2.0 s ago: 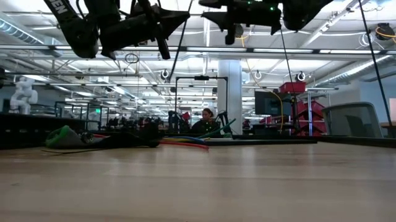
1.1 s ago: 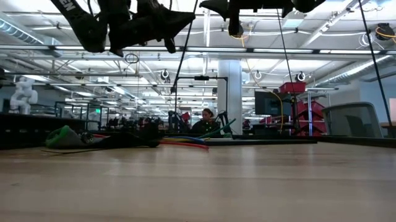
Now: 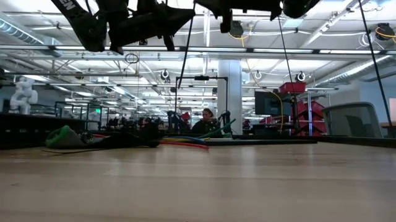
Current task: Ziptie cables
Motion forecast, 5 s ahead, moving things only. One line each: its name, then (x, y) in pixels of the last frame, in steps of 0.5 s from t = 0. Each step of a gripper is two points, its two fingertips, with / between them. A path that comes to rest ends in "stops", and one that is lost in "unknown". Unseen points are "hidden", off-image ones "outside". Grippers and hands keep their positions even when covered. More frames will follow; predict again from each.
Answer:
black zip tie: (187, 43) (187, 43) (187, 43) (187, 43) (188, 44) (191, 44) (191, 33) (176, 9) (162, 9) (151, 3) (149, 8)
robot's left gripper: (196, 12)/(196, 12) (196, 12)/(196, 12) (196, 12)/(196, 12) (196, 13)/(196, 13) (196, 16)/(195, 13) (190, 10)/outside (169, 25)/(168, 25) (166, 19)/(161, 33) outside/(155, 15) outside/(142, 4) outside/(140, 8)
robot's right gripper: outside outside outside outside outside outside (194, 3)/(194, 3) (193, 10)/(193, 10) (179, 21)/(179, 21) stops

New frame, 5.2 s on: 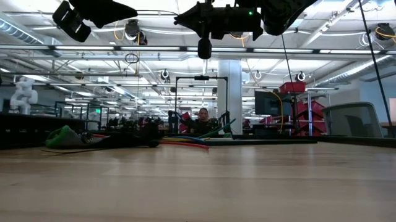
black zip tie: (148, 10) (150, 9) (152, 16) (152, 16) (159, 29) (168, 30) (177, 25) (178, 21) (179, 24) (175, 25) (172, 18)
robot's left gripper: outside/(136, 14) (149, 2)/(140, 15) (160, 18)/(152, 31) (157, 18)/(153, 26) (155, 17)/(155, 17) (173, 3)/(173, 3) outside outside (180, 0)/(180, 0) outside outside
robot's right gripper: (176, 22)/(176, 22) (177, 23)/(177, 23) (177, 20)/(177, 20) (178, 20)/(178, 20) (176, 21)/(176, 21) (175, 28)/(175, 28) (179, 15)/(179, 15) (176, 22)/(176, 22) (178, 18)/(178, 18) (178, 10)/(178, 10) (179, 4)/(179, 4)

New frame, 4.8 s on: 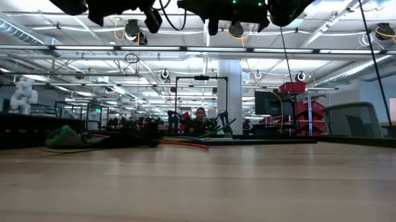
robot's right gripper: (179, 5)/(179, 5) (180, 3)/(180, 3) (169, 5)/(169, 5) (164, 10)/(164, 10) (164, 6)/(164, 6) stops

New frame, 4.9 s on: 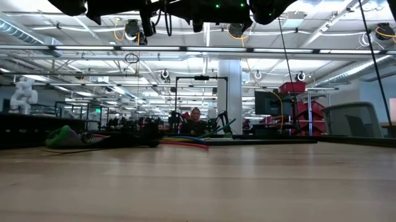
black zip tie: (168, 22) (168, 22) (169, 18) (170, 15) (174, 19) (181, 28) (188, 37) (194, 9) (173, 7) (165, 3) (164, 5)
robot's left gripper: outside outside outside (180, 3)/outside outside outside outside (164, 35)/(159, 44) (168, 15)/(163, 26) (169, 3)/(164, 15) (166, 8)/(162, 19)
robot's right gripper: (162, 6)/(162, 6) (162, 6)/(162, 6) (164, 5)/(164, 5) outside (167, 4)/(167, 4) (168, 6)/(168, 6) (174, 6)/(174, 6) outside (179, 7)/(179, 7) stops

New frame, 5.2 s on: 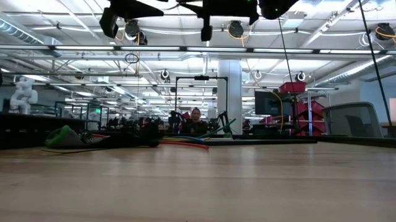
black zip tie: (162, 8) (160, 5) (161, 9) (166, 6) (172, 12) (174, 14) (174, 14) (173, 14) stops
robot's left gripper: (168, 2)/(164, 14) (170, 0)/(165, 14) (166, 4)/(163, 12) outside outside outside outside outside outside outside outside
robot's right gripper: (178, 2)/(178, 2) outside outside outside (172, 9)/(172, 9) (169, 11)/(169, 11) (169, 9)/(169, 9) (169, 5)/(169, 5) outside (168, 3)/(168, 3) (168, 1)/(168, 1)

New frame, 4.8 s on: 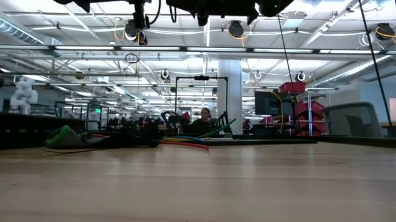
black zip tie: (173, 10) (173, 10) (173, 9) (173, 9) (174, 9) (176, 9) (176, 7) (176, 5) stops
robot's right gripper: (168, 2)/(168, 2) (168, 1)/(168, 1) outside outside outside outside outside outside stops

